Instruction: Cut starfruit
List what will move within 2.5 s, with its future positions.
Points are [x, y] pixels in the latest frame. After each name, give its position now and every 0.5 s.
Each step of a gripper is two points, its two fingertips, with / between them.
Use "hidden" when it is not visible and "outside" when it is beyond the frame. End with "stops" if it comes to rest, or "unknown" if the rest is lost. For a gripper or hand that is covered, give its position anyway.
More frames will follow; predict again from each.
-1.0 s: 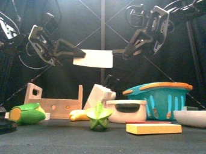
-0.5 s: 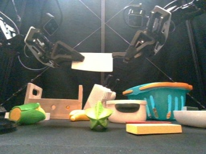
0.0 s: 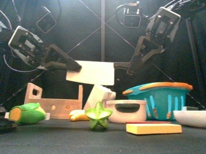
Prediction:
cleaver with black handle: [94, 72] [96, 85] [96, 82] [96, 84] [96, 90] [97, 96]
left gripper: [81, 68]/[79, 68] [82, 81]/[79, 81] [82, 77]/[79, 77] [82, 79]/[80, 79] [82, 85]/[80, 85] [82, 91]/[80, 90]
right gripper: [130, 74]/[128, 72] [137, 87]/[134, 85] [138, 85]/[135, 84] [139, 88]/[136, 86] [140, 93]/[136, 92] [140, 99]/[136, 97]

